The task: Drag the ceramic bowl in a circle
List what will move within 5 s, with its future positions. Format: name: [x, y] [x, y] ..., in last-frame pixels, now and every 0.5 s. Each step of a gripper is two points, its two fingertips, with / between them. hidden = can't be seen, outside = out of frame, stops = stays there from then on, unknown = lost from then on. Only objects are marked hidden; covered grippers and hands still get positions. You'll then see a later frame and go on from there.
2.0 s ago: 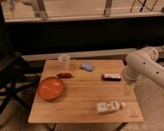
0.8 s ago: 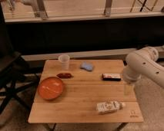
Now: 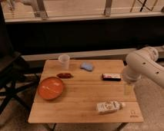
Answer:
robot's right gripper: [126, 95]/[121, 76] [117, 94]/[111, 76] [115, 93]/[108, 75] [106, 92]/[98, 75] [102, 92]/[92, 76] [97, 92]/[86, 77] [92, 92]/[80, 78] [88, 92]/[75, 79] [86, 93]/[72, 81] [83, 93]/[69, 83] [80, 94]/[65, 85]

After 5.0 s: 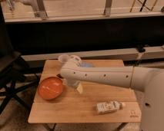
orange ceramic bowl: [51, 88] [51, 88] [51, 88] [51, 88] [51, 88] [52, 88] [56, 90] [55, 90] [54, 90] [53, 91] [52, 91]
robot's right gripper: [80, 94]/[65, 85] [77, 94]/[62, 86] [75, 94]/[60, 88] [75, 95]/[59, 89] [75, 95]/[59, 90] [73, 95]/[61, 91] [69, 94]/[66, 93] [67, 94]/[66, 93] [67, 94]/[66, 94] stops

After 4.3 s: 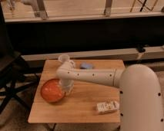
robot's right gripper: [66, 94]/[65, 94] [67, 94]/[66, 94] [64, 96]/[64, 95] [65, 96]/[64, 95] [64, 96]/[63, 96] [63, 97]/[62, 96] [62, 97]/[61, 96] [62, 97]/[61, 97] [62, 98]/[62, 98] [63, 98]/[62, 98] [64, 97]/[63, 97]

